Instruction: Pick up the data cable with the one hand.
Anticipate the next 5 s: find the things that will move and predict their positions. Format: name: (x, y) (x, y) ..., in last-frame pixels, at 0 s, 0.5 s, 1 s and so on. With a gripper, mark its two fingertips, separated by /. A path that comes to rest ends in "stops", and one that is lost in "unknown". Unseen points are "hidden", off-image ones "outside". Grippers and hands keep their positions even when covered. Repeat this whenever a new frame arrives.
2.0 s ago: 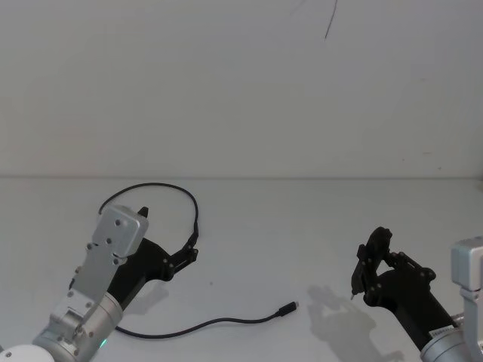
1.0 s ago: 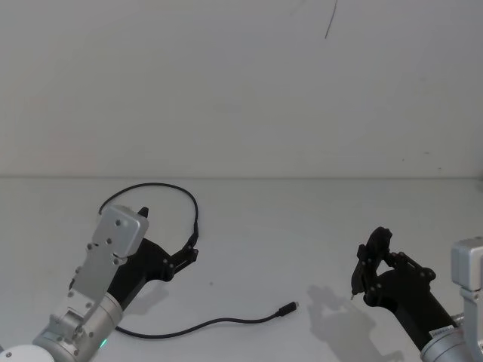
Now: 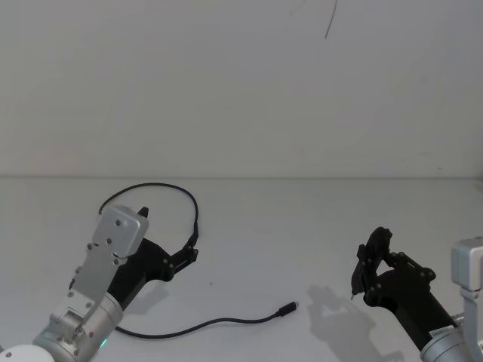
robot's left gripper: (149, 208)/(196, 235) (149, 208)/(196, 235) (149, 208)/(196, 235) (156, 210)/(202, 238) (182, 227)/(222, 260) (200, 251)/(229, 291) (209, 264)/(229, 307) (209, 273)/(225, 315) (209, 281)/(224, 323) (212, 287)/(227, 328) (215, 293)/(226, 325)

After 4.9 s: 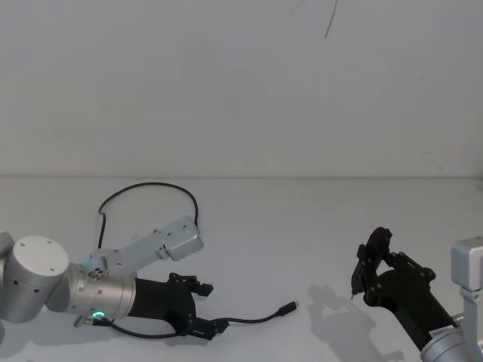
black data cable: (161, 268) (159, 266) (158, 263) (160, 257) (168, 248) (173, 243) stops
black test pen: (370, 261) (370, 259) (370, 257) (369, 244) (368, 217) (364, 195) (360, 185) (361, 183) (361, 185) (360, 187) (358, 190)
robot's left gripper: (214, 290)/(227, 326) (217, 300)/(223, 317) (217, 307)/(218, 310) (224, 298)/(225, 301) (238, 272)/(239, 275) (243, 262)/(244, 265) (244, 259)/(245, 262) stops
robot's right gripper: (364, 250)/(378, 247) (364, 250)/(378, 247) (364, 250)/(378, 247) (363, 235)/(377, 232) (362, 206)/(376, 202) (356, 184)/(370, 179) (353, 174)/(367, 170) (355, 173)/(368, 169) (356, 174)/(369, 171) (353, 178)/(365, 175) (352, 180)/(364, 177)

